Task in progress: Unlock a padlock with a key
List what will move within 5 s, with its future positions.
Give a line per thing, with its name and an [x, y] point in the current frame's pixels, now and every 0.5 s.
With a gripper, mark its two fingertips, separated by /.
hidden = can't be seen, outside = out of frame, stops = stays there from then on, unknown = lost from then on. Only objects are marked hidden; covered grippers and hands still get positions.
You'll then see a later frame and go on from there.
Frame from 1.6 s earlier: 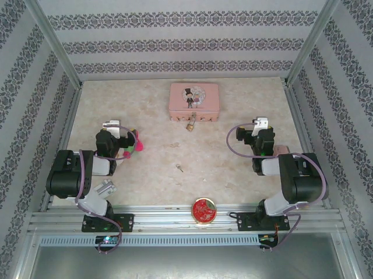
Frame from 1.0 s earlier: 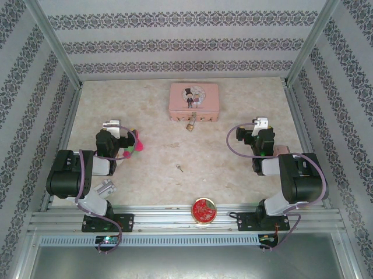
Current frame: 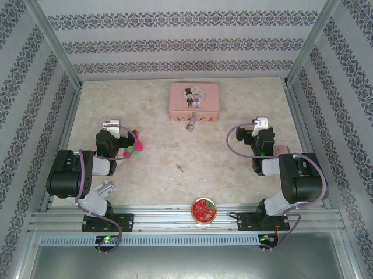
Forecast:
pink tin box: [194, 102] [194, 102] [194, 102] [194, 102] [194, 102] [194, 102] [194, 102] [194, 102] [192, 103] [195, 111] [198, 120]
robot's left gripper: [112, 126]/[131, 127] [105, 122]/[125, 122] [105, 117]/[126, 115] [138, 137]/[157, 139] [148, 149]/[164, 150] [149, 151]/[163, 152] [146, 151]/[160, 151] [146, 149]/[160, 149] [145, 147]/[159, 147] [139, 142]/[154, 141] [141, 139]/[156, 138]
robot's right gripper: [242, 125]/[262, 125] [246, 121]/[266, 122] [244, 123]/[265, 125] [230, 137]/[245, 137] [216, 141]/[229, 142] [193, 124]/[203, 125] [186, 122]/[196, 123] [188, 122]/[196, 123] [187, 122]/[187, 122] [188, 133]/[189, 133] [189, 146]/[189, 146]

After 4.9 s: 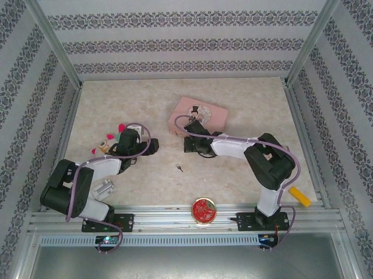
pink tin box: [198, 119] [198, 123] [199, 127] [198, 129] [195, 124] stops
brass padlock: hidden hidden hidden [197, 155] [197, 149] [196, 146] hidden [196, 146] hidden hidden hidden
robot's left gripper: [141, 140]/[156, 140] [143, 137]/[157, 135] [153, 134]/[164, 133] [167, 132]/[175, 132] [168, 136]/[175, 136] [156, 129]/[171, 129] [141, 140]/[159, 138] [137, 144]/[155, 142] stops
robot's right gripper: [189, 144]/[189, 144] [191, 156]/[195, 156] [204, 161]/[211, 161] [217, 149]/[221, 150] [213, 138]/[219, 138] [211, 140]/[222, 140] [185, 163]/[191, 161] [175, 168]/[180, 164] stops

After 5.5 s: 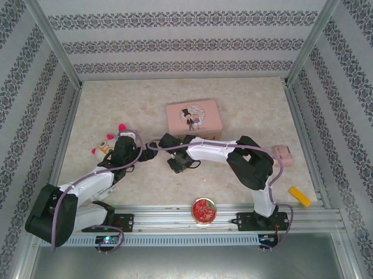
robot's left gripper: [137, 147]/[154, 144] [137, 147]/[154, 144] [136, 147]/[153, 143] [135, 147]/[152, 143] [135, 146]/[152, 142] [138, 141]/[155, 138] [137, 139]/[153, 137] [127, 143]/[144, 137] [127, 143]/[144, 138] stops
robot's right gripper: [177, 167]/[181, 164] [172, 162]/[177, 159] [173, 163]/[178, 160] [175, 164]/[179, 162] [179, 163]/[179, 163] [181, 147]/[181, 147] [182, 144]/[184, 144] [168, 166]/[177, 163] [170, 166]/[180, 163] [177, 168]/[184, 167] [178, 168]/[182, 167]

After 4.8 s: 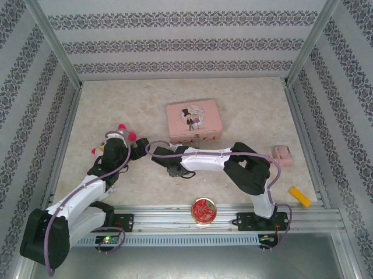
robot's left gripper: [129, 145]/[146, 139] [129, 146]/[146, 140] [128, 144]/[145, 139] [131, 144]/[147, 139] [146, 134]/[160, 141] [171, 141]/[180, 154] [185, 138]/[191, 148] [189, 137]/[193, 144] [190, 139]/[190, 140] [188, 138]/[188, 138] [186, 153]/[186, 153]
robot's right gripper: [177, 168]/[183, 167] [179, 168]/[182, 168] [183, 165]/[183, 165] [186, 152]/[186, 152] [192, 140]/[193, 140] [197, 136]/[197, 136] [191, 136]/[191, 136] [189, 134]/[189, 134] [189, 136]/[189, 136] [195, 134]/[200, 134] [194, 140]/[199, 137]

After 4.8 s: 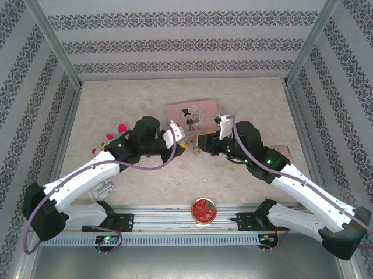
small metal key: [190, 142] [189, 149] [188, 155] [187, 158] [192, 153] [198, 141] [196, 139] [195, 136] [192, 136] [185, 145] [180, 153]
robot's left gripper: [186, 145]/[187, 146] [185, 159]/[185, 159] [186, 161]/[186, 161] [186, 162]/[186, 162] [180, 146]/[185, 157] [185, 134]/[191, 140] [190, 131]/[193, 133] [191, 133]/[193, 134] [191, 133]/[191, 134] [182, 137]/[182, 137] [177, 152]/[177, 152]
robot's right gripper: [197, 136]/[202, 134] [192, 151]/[196, 147] [188, 156]/[190, 153] [188, 155]/[188, 155] [195, 149]/[195, 149] [202, 138]/[202, 138] [199, 134]/[199, 134] [198, 132]/[198, 132] [196, 132]/[196, 132] [196, 137]/[199, 136] [187, 144]/[190, 141]

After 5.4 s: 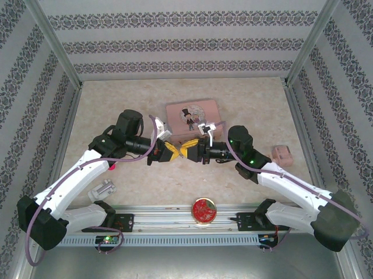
small metal key: [180, 155] [180, 154] [180, 154] [180, 153] [180, 153] [180, 153] [190, 152] hidden hidden hidden hidden
robot's left gripper: [178, 153]/[178, 154] [178, 153]/[178, 154] [178, 153]/[178, 153] [178, 152]/[178, 152] [178, 151]/[178, 152] [178, 151]/[178, 151] [164, 129]/[176, 141] [165, 136]/[183, 140] [173, 145]/[193, 145] [183, 147]/[201, 146] [191, 146]/[205, 145]
robot's right gripper: [181, 149]/[182, 146] [180, 151]/[181, 149] [179, 152]/[180, 150] [180, 152]/[181, 150] [180, 153]/[181, 151] [180, 152]/[180, 152] [191, 152]/[191, 152] [214, 153]/[214, 153] [228, 160]/[228, 160] [230, 162]/[230, 162] [231, 161]/[231, 161]

